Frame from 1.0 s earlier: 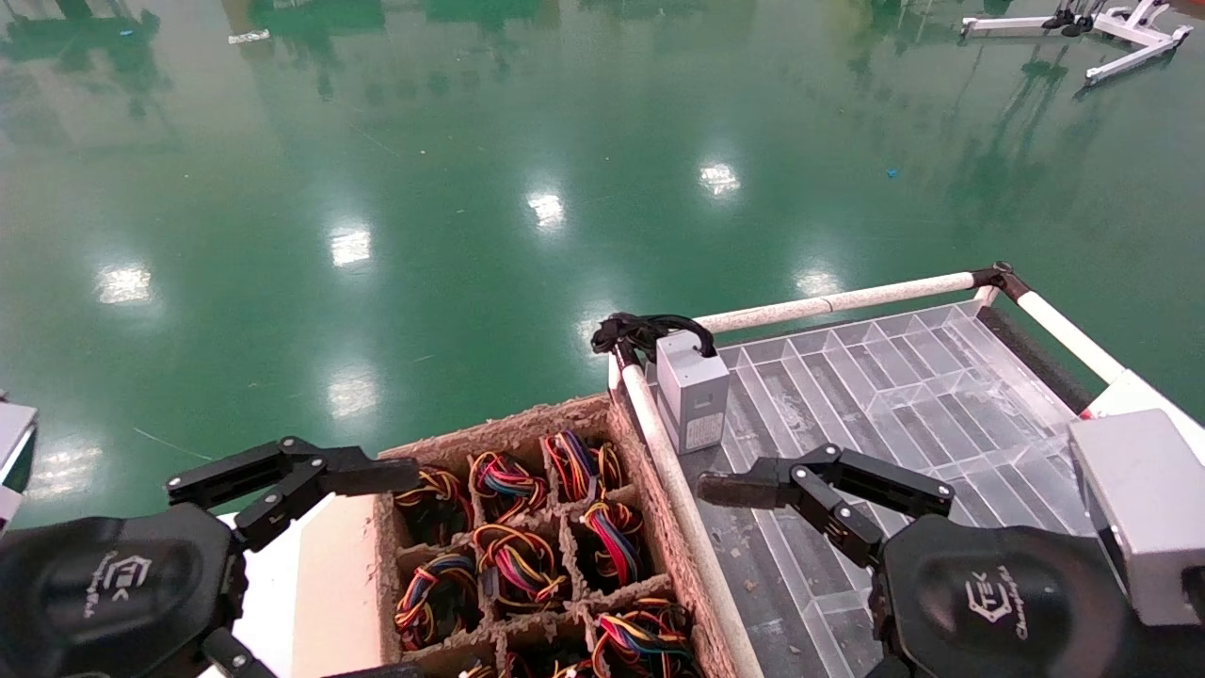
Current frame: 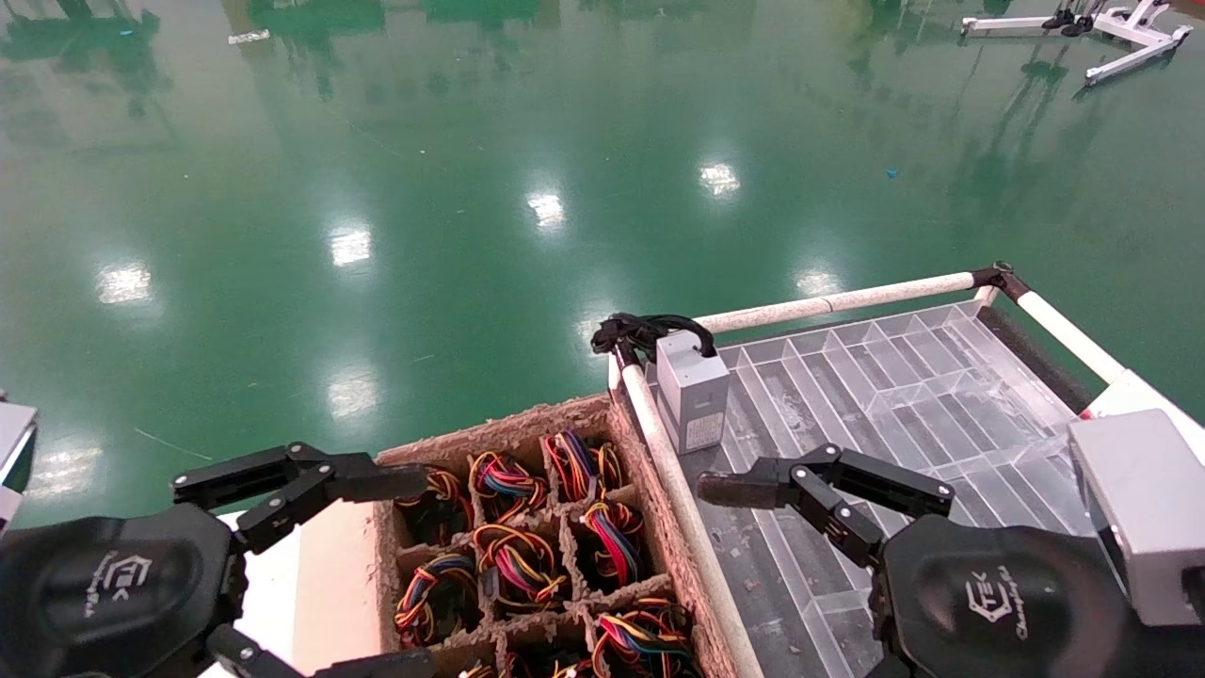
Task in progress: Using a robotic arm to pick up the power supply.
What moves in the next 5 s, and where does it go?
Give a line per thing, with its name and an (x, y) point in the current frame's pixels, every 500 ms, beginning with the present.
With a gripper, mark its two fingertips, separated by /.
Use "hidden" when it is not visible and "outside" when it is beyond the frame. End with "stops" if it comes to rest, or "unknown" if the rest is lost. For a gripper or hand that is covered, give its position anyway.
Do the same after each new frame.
gray power supply with colorful cables: (638, 659) (638, 659) (638, 659) (638, 659) (638, 659) (638, 659) (633, 655) (621, 574) (652, 379) (712, 366) (712, 423)
robot's left gripper: (421, 656)/(421, 470) (440, 619)/(437, 491) (452, 573)/(451, 523) (454, 553)/(454, 542) (454, 552)/(454, 542) (453, 566)/(452, 530) (444, 608)/(441, 497) (423, 652)/(423, 472) (415, 664)/(416, 466) stops
robot's right gripper: outside/(711, 533) outside/(713, 534) outside/(708, 569) outside/(676, 587) outside/(661, 605) (662, 671)/(660, 631) (658, 632)/(658, 622) (640, 467)/(641, 462) (671, 252)/(672, 246) (733, 259)/(734, 254) (717, 332)/(719, 328)

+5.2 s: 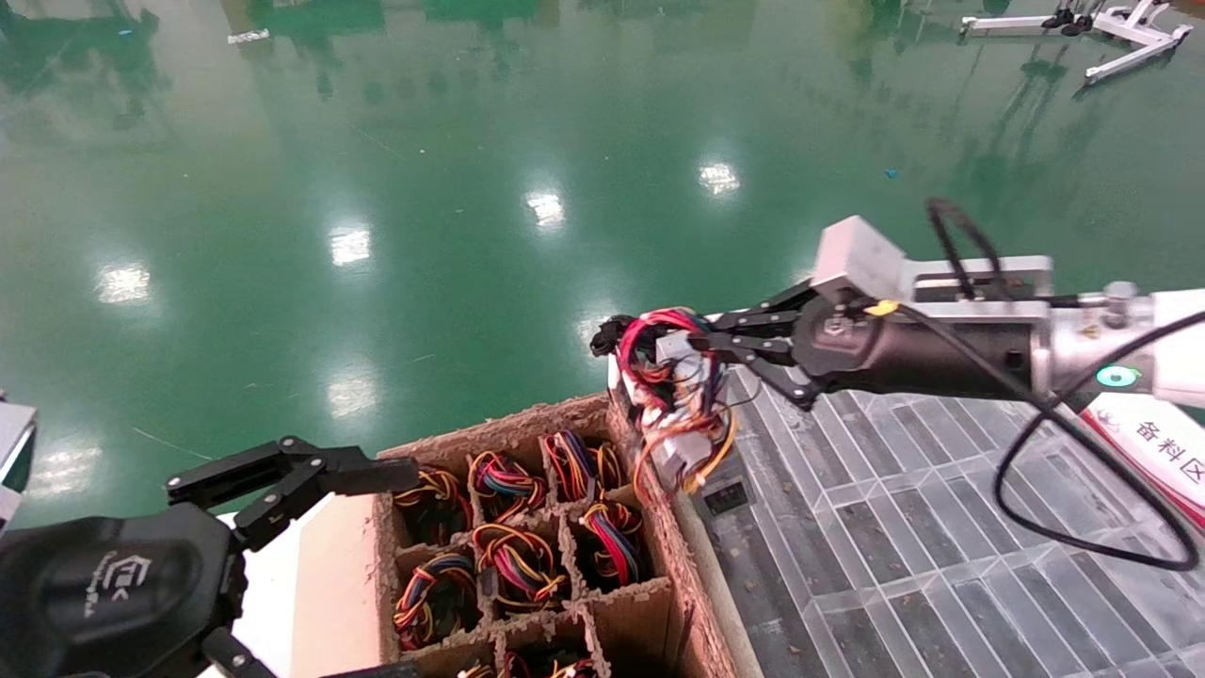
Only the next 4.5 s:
gray power supply with colorful cables: (695, 431) (688, 426) (701, 433) (723, 440) (723, 442) (715, 446) stops
robot's right gripper: (701, 341)/(702, 336) (689, 340)/(690, 336) (719, 343)/(721, 340) (769, 345)/(771, 342) (771, 348)/(774, 344) (754, 337)/(766, 319) (746, 329)/(775, 287) (743, 345)/(782, 284) (733, 399)/(768, 319) (717, 541)/(734, 420)

